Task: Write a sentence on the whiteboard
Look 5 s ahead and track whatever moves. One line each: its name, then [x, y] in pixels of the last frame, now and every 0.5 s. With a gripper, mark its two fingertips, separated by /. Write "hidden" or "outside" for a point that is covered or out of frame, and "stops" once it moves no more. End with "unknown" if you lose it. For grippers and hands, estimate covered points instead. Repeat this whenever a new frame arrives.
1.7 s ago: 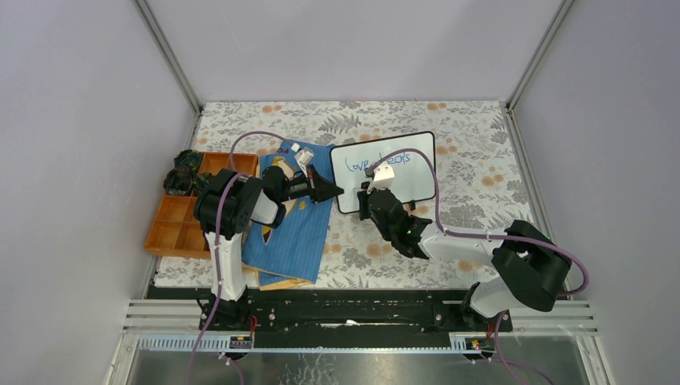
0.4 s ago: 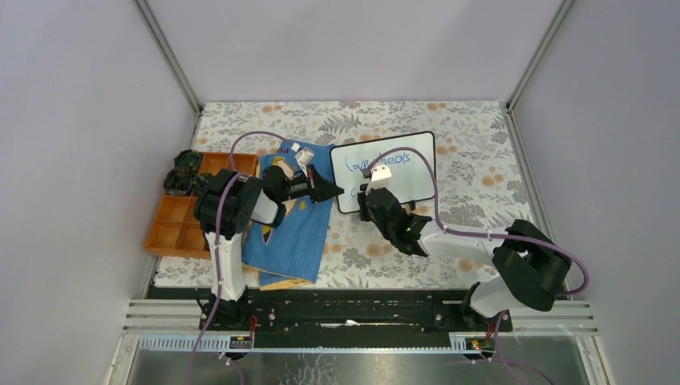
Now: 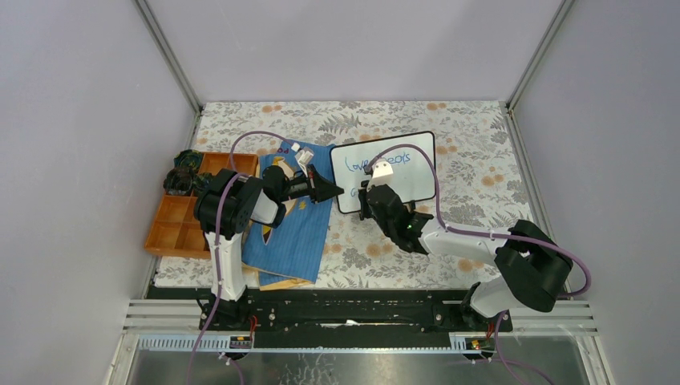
robot's right gripper: [362, 194]/[364, 193] [362, 190]/[364, 190] [363, 192]/[365, 191] [364, 192]/[366, 192] [369, 187]/[371, 187] [369, 181]/[371, 181] [366, 184]/[368, 184] [366, 186]/[368, 185] [366, 187]/[368, 187] [367, 192]/[368, 192] [369, 197]/[371, 196]

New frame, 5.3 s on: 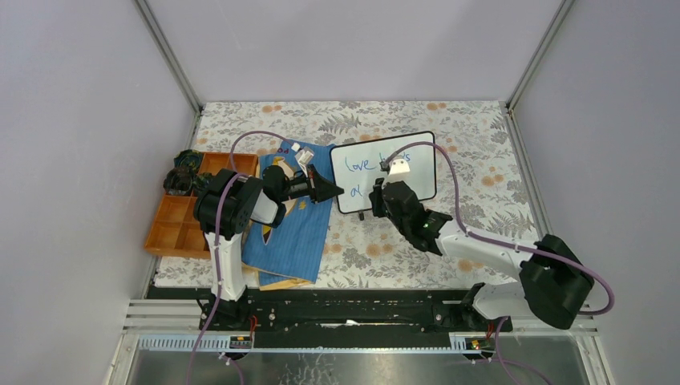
robot's right gripper: [372, 194]/[374, 194] [373, 186]/[375, 186] [373, 185]/[375, 184] [372, 184]/[374, 184] [372, 184]/[374, 183] [371, 186]/[373, 186] [372, 192]/[374, 191] [374, 195]/[376, 195] [381, 191]/[383, 191] [392, 191]/[394, 191] [373, 193]/[375, 192]

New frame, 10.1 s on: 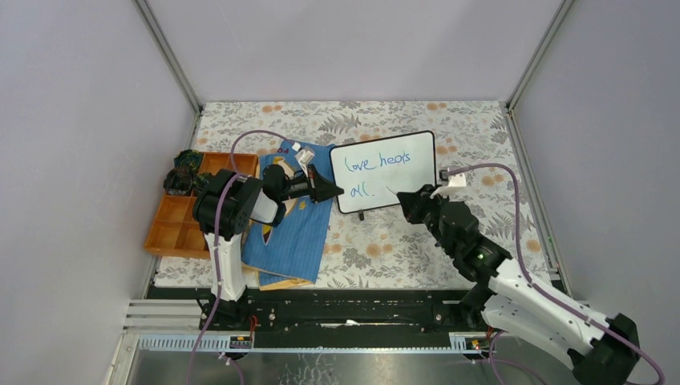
white marker: [403, 198] [416, 207] [427, 211] [440, 205] [453, 200] [480, 200] [503, 198] [514, 197] [516, 196] [516, 196] [503, 197]
robot's left gripper: [342, 187]/[342, 187] [337, 192]/[341, 196] [321, 193]/[332, 198] [273, 160]/[295, 150] [282, 175]/[306, 171] [381, 211]/[406, 229] [440, 230]/[451, 242] [438, 238]/[446, 247] [432, 232]/[442, 242] [433, 233]/[440, 241] [426, 238]/[426, 238]
robot's right gripper: [400, 193]/[402, 193] [415, 203]/[417, 203] [423, 203]/[425, 203] [432, 197]/[434, 197] [450, 193]/[452, 193] [481, 195]/[483, 195] [501, 193]/[503, 193] [517, 191]/[520, 191] stops

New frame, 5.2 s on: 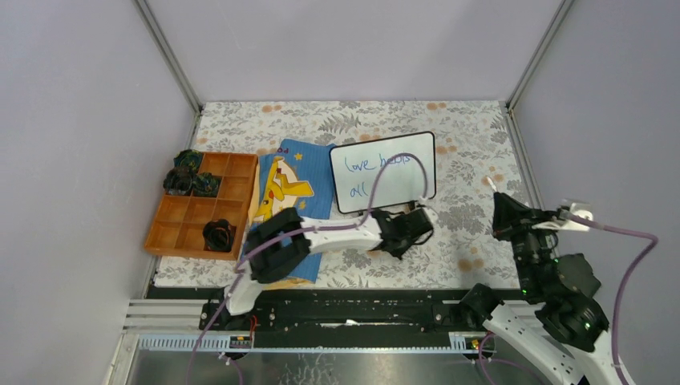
white marker: [497, 198] [477, 198] [456, 198] [449, 198] [452, 199] [452, 198] [446, 189] [406, 160] [354, 169] [343, 181] [338, 180]
blue marker cap: hidden hidden hidden hidden hidden hidden hidden [333, 151] [306, 127] [306, 132] [306, 136]
robot's left gripper: [396, 247]/[396, 247] [361, 258]/[361, 258] [364, 257]/[367, 258] [366, 254]/[372, 258] [367, 254]/[371, 257] [367, 254]/[369, 255] [361, 198]/[362, 198] [332, 146]/[333, 146] [305, 122]/[305, 122] [305, 129]/[305, 129] [307, 132]/[307, 132]
robot's right gripper: [498, 191]/[500, 192] [444, 194]/[446, 194] [443, 193]/[445, 193] [447, 193]/[449, 193] [449, 193]/[451, 193] [449, 194]/[452, 194] [449, 185]/[451, 185] [406, 146]/[408, 146] [349, 165]/[351, 163] [336, 182]/[338, 180] [335, 177]/[338, 175]

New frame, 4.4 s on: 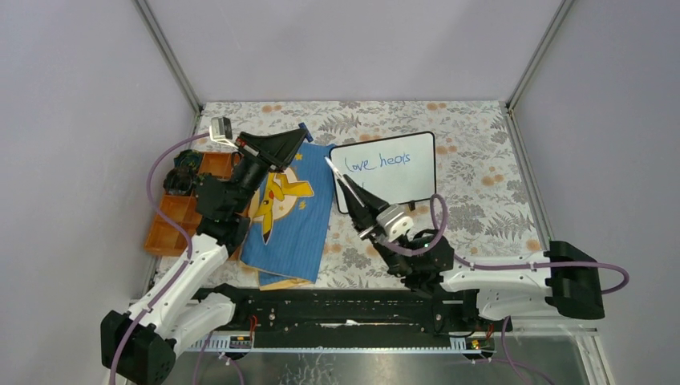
white marker: [343, 181] [339, 180] [336, 179] [335, 179] [332, 177] [330, 177] [330, 177] [329, 177] [328, 176] [326, 173] [326, 166]
robot's left gripper: [306, 128]/[305, 128] [307, 132]/[307, 131] [305, 134]/[305, 134] [305, 136]/[305, 136] [306, 138]/[306, 138] [307, 139]/[306, 139] [307, 140]/[306, 140] [308, 140]/[307, 140] [308, 141]/[307, 141] [309, 142]/[309, 142] [311, 131]/[310, 131]
robot's right gripper: [340, 177]/[343, 175] [335, 178]/[338, 176] [331, 175]/[334, 173] [330, 174]/[333, 172] [327, 174]/[330, 172] [327, 174]/[329, 172] [326, 174]/[329, 173] [325, 175]/[328, 174] [325, 173]/[328, 172] [322, 171]/[325, 169] [320, 162]/[323, 161]

